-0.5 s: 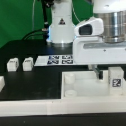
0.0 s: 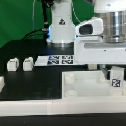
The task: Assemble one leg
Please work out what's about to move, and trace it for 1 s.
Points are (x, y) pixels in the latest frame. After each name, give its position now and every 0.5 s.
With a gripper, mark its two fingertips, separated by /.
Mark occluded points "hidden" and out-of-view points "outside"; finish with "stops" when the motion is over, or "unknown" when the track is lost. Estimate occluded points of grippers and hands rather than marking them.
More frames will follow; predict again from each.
white square tabletop: (95, 86) (95, 85) (95, 82)
gripper: (110, 78)/(124, 79) (112, 77)/(122, 81) (118, 77)/(119, 83)

